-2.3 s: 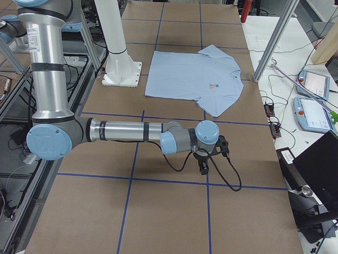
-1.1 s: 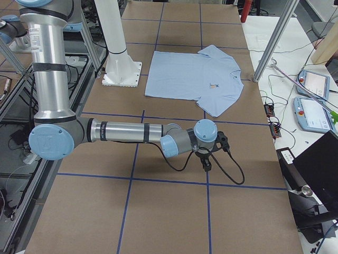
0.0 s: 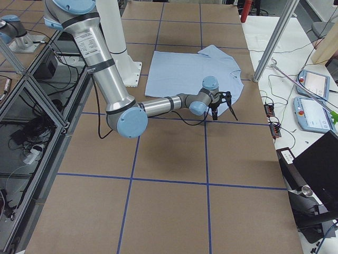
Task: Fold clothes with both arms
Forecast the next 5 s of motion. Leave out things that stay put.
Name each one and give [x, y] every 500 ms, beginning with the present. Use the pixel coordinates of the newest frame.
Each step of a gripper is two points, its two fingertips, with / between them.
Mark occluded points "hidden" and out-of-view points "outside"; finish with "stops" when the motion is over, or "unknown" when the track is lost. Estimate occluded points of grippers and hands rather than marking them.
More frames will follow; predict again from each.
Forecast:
robot's left gripper: outside outside outside outside outside outside [205, 11]/[202, 14] [211, 30]/[210, 33] [212, 42]/[213, 45] [212, 45]/[213, 48] [212, 45]/[213, 48]
robot's right gripper: [215, 107]/[216, 119] [217, 109]/[217, 119] [217, 115]/[217, 117] [219, 102]/[219, 102] [218, 83]/[218, 83] [217, 77]/[216, 80] [207, 68]/[205, 79] [194, 66]/[192, 78] [191, 66]/[189, 79] stops

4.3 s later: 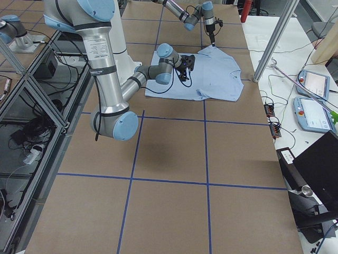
robot's left gripper: [212, 44]/[213, 47] [212, 45]/[213, 48] [211, 45]/[212, 48] [212, 46]/[212, 48] [212, 47]/[212, 47] [213, 46]/[213, 46] [217, 50]/[217, 50] [217, 59]/[217, 59] [216, 62]/[216, 62] [205, 54]/[207, 55] [197, 45]/[198, 46]
robot's right gripper: [191, 67]/[188, 79] [190, 68]/[188, 80] [190, 68]/[187, 81] [189, 69]/[187, 81] [189, 69]/[187, 82] [189, 70]/[187, 82] [189, 71]/[187, 84] [189, 73]/[186, 85] [188, 73]/[186, 86] [181, 74]/[178, 86] [160, 79]/[156, 89]

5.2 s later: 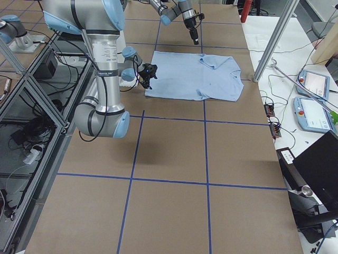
robot's left gripper: [196, 45]/[198, 45] [196, 45]/[197, 46] [196, 46]/[197, 46] [196, 46]/[197, 46] [194, 46]/[195, 46] [173, 46]/[175, 48] [159, 47]/[161, 50] [154, 49]/[156, 52] [154, 50]/[156, 53] [154, 52]/[155, 54] [154, 54]/[154, 54]
robot's right gripper: [156, 79]/[151, 89] [151, 86]/[146, 93] [149, 91]/[144, 97] [147, 94]/[145, 96] [145, 94]/[145, 94] [145, 89]/[145, 89] stops

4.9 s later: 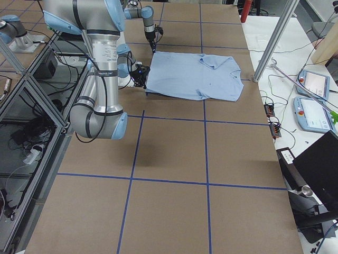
light blue t-shirt: [194, 76] [192, 76] [189, 76] [188, 76] [196, 77] [202, 77] [206, 78] [209, 78] stops
robot's left gripper: [154, 53]/[154, 54] [154, 53]/[154, 53] [148, 52]/[148, 52] [150, 47]/[150, 47] [170, 43]/[170, 43] [196, 43]/[196, 43] [208, 44]/[208, 44] [216, 44]/[216, 44] [220, 48]/[220, 48] [221, 50]/[222, 51] [222, 49]/[223, 50]
robot's right gripper: [145, 89]/[145, 89] [146, 88]/[145, 89] [140, 89]/[140, 89] [144, 84]/[144, 84] [165, 78]/[165, 78] [192, 82]/[192, 82] [208, 86]/[208, 86] [220, 87]/[220, 87] [226, 89]/[226, 89] [228, 90]/[227, 92] [224, 85]/[220, 93]

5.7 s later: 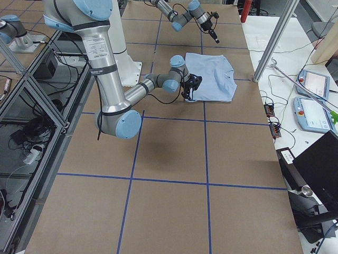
light blue t-shirt: [210, 78] [210, 78] [210, 78] [209, 78] [199, 81] [181, 88] [167, 93] stops
robot's left gripper: [218, 43]/[219, 43] [218, 42]/[219, 43] [218, 42]/[219, 43] [218, 41]/[219, 42] [218, 40]/[219, 41] [217, 39]/[218, 39] [209, 41]/[210, 41] [188, 53]/[190, 53] [179, 61]/[181, 62] [175, 62]/[177, 64] [172, 62]/[174, 64]
robot's right gripper: [194, 91]/[190, 99] [190, 94]/[186, 101] [189, 96]/[185, 102] [186, 99]/[186, 99] [175, 94]/[175, 94] [145, 85]/[145, 85] [133, 85]/[131, 88] [154, 84]/[147, 94] [168, 87]/[161, 98] [171, 89]/[164, 99] [172, 90]/[165, 100]

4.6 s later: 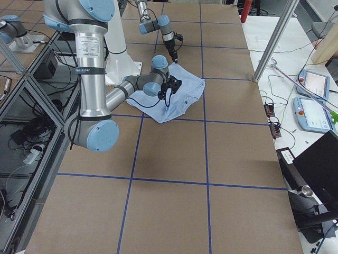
light blue t-shirt: [166, 93] [166, 93] [166, 93] [167, 92] [175, 87] [183, 83] [193, 79] [195, 78] stops
robot's left gripper: [174, 62]/[176, 64] [171, 62]/[173, 64] [171, 63]/[173, 65] [172, 65]/[173, 65] [184, 59]/[184, 59] [208, 54]/[208, 55] [224, 58]/[224, 58] [214, 51]/[216, 53] [211, 50]/[213, 52] stops
robot's right gripper: [172, 89]/[164, 99] [172, 90]/[165, 100] [173, 92]/[166, 102] [174, 92]/[166, 102] [174, 92]/[166, 102] [175, 89]/[168, 100] [178, 84]/[171, 94] [180, 78]/[174, 88] [177, 79]/[172, 88] [174, 80]/[168, 90] [168, 82]/[163, 90]

